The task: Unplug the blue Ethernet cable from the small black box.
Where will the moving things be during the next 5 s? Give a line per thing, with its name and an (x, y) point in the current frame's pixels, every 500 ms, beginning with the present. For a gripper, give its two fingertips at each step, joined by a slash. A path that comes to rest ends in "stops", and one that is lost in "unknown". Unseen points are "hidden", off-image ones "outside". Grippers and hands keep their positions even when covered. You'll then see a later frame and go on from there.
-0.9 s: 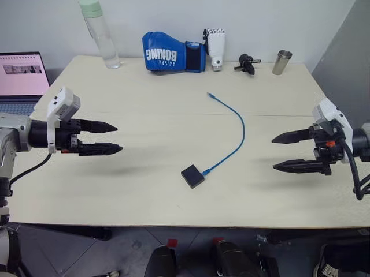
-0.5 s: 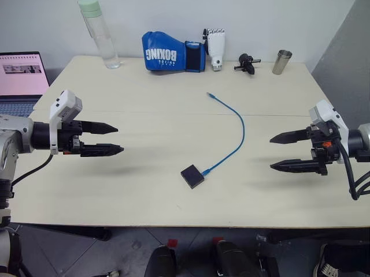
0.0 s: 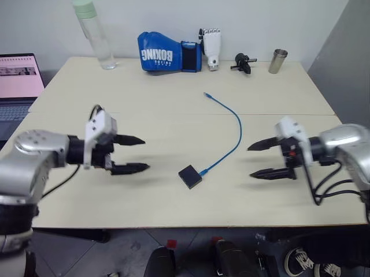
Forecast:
small black box: (193, 177) (193, 177) (192, 177) (195, 167) (211, 120) (216, 94) (208, 91) (199, 87) (198, 89) stops
blue Ethernet cable: (234, 133) (234, 133) (233, 133) (234, 131) (241, 117) (242, 107) (239, 107) (236, 107) (235, 107) stops
left gripper: (146, 142)/(150, 166) (160, 165)/(173, 188) (157, 172)/(173, 195) (157, 161)/(172, 184) (155, 128)/(170, 147) (164, 103)/(176, 115) (182, 95)/(190, 105) (200, 87)/(204, 94) (203, 88)/(206, 94) (202, 90)/(205, 96) (204, 92)/(206, 97)
right gripper: (247, 149)/(249, 175) (214, 159)/(221, 182) (205, 163)/(212, 182) (212, 159)/(214, 165) (230, 122)/(231, 125) (237, 98)/(237, 100) (230, 93)/(230, 95) (223, 88)/(223, 90) (221, 90)/(219, 97) (236, 73)/(229, 94) (221, 85)/(216, 102)

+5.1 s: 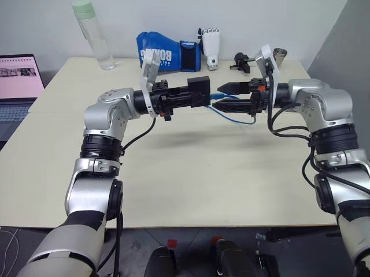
small black box: (199, 92) (199, 92) (199, 94) (202, 96) (201, 97) (199, 100) (195, 104) (191, 109) (189, 110) (182, 107) (160, 101)
blue Ethernet cable: (234, 109) (234, 109) (233, 115) (236, 115) (236, 116) (240, 120) (247, 128) (253, 141) (253, 148) (255, 148) (256, 150)
left gripper: (204, 92)/(206, 98) (205, 92)/(207, 98) (204, 95)/(206, 100) (206, 96)/(208, 102) (206, 98)/(208, 103) (204, 100)/(206, 105) (199, 104)/(201, 109) (196, 109)/(198, 114) (194, 110)/(196, 115) (187, 106)/(189, 112) (164, 99)/(168, 104)
right gripper: (217, 89)/(212, 104) (215, 94)/(211, 106) (213, 100)/(211, 105) (215, 101)/(213, 109) (214, 102)/(212, 106) (218, 107)/(217, 110) (229, 120)/(228, 123) (235, 137)/(233, 141) (237, 145)/(230, 156) (237, 130)/(228, 150) (229, 112)/(219, 134)

